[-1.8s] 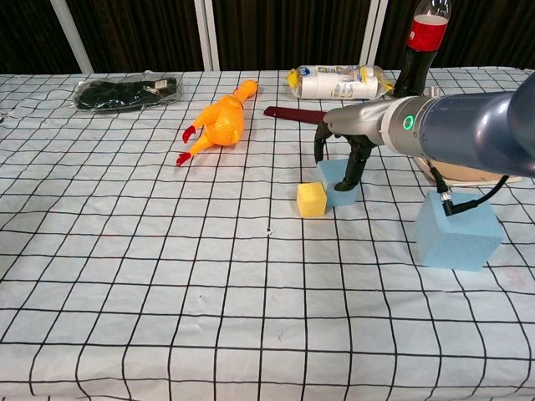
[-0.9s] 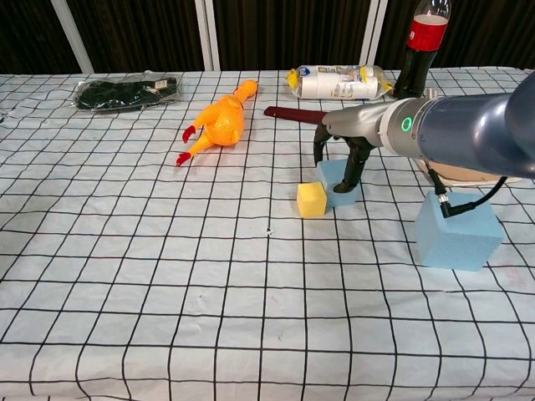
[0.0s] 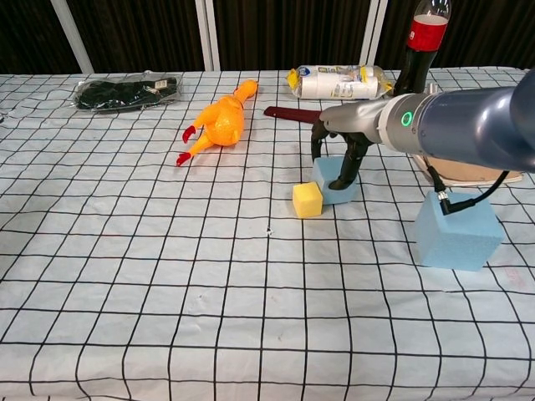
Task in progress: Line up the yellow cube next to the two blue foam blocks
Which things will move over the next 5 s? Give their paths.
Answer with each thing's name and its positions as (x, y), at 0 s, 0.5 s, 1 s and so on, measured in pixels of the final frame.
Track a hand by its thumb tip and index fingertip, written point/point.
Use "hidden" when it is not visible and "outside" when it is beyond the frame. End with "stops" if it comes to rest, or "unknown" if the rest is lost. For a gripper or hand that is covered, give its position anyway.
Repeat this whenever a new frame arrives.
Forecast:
small blue foam block: (334, 180) (351, 169) (373, 189) (392, 207) (397, 216) (399, 224) (400, 225) (402, 227) (404, 229) (403, 226) (402, 225)
robot hand: (331, 186)/(316, 161) (349, 173)/(334, 147) (370, 194)/(356, 166) (387, 214)/(375, 184) (392, 223)/(381, 194) (395, 232)/(382, 201) (396, 233)/(384, 203) (398, 235)/(386, 205) (399, 238)/(388, 207) (400, 238)/(383, 203) (403, 236)/(383, 201)

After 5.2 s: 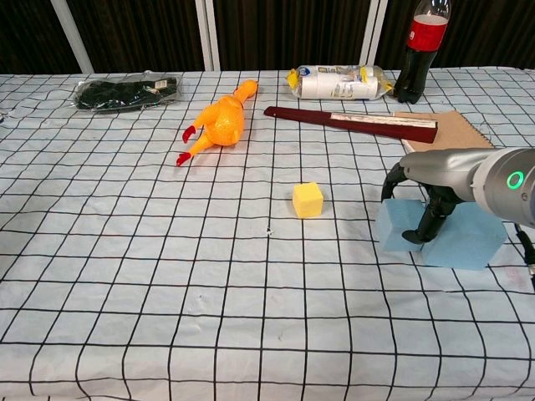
robot hand: (405, 236)/(385, 202) (410, 238)/(391, 206) (407, 241)/(388, 208) (404, 236)/(375, 177) (354, 185)/(334, 140) (318, 192)/(297, 157) (308, 207)/(292, 180) (308, 207)/(295, 184) (303, 206)/(293, 185) stops

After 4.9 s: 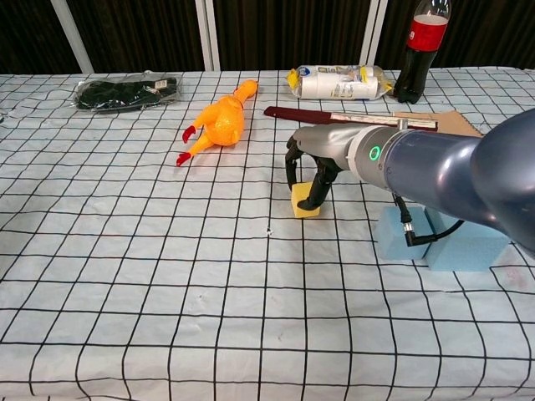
yellow cube: (305, 200) (318, 205) (362, 212) (357, 230) (354, 231) (356, 231) (360, 234) (364, 234) (368, 236) stops
robot hand: (299, 205)/(292, 188) (313, 210)/(304, 193) (355, 217)/(347, 198) (350, 236)/(343, 216) (347, 237)/(341, 217) (348, 237)/(343, 218) (353, 239)/(347, 220) (358, 240)/(352, 220) (361, 241)/(355, 223) stops

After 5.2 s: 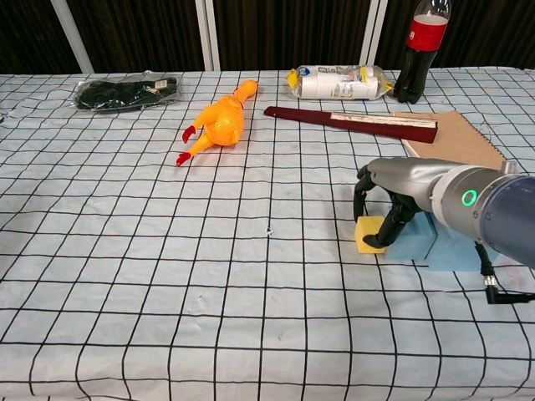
small blue foam block: (408, 232) (408, 232) (408, 232) (408, 232) (408, 232) (408, 232) (408, 232) (409, 232) (415, 232) stops
robot hand: (366, 239)/(358, 221) (368, 245)/(352, 211) (368, 244)/(345, 191) (358, 246)/(333, 199) (360, 255)/(336, 218) (365, 257)/(343, 227) (368, 261)/(348, 233) (373, 263)/(354, 238) (377, 262)/(361, 239) (378, 261)/(359, 234) (376, 237)/(347, 186)

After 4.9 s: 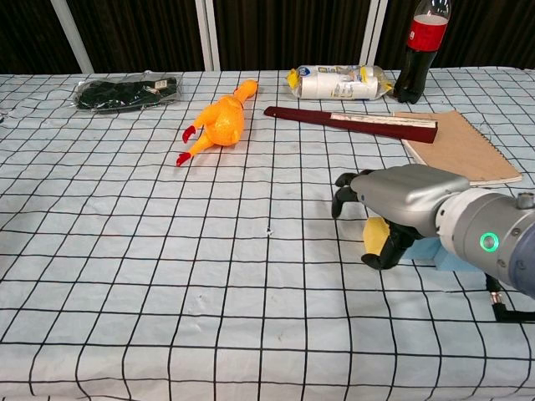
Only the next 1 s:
robot hand: (364, 259)/(335, 216) (424, 151)/(393, 67) outside

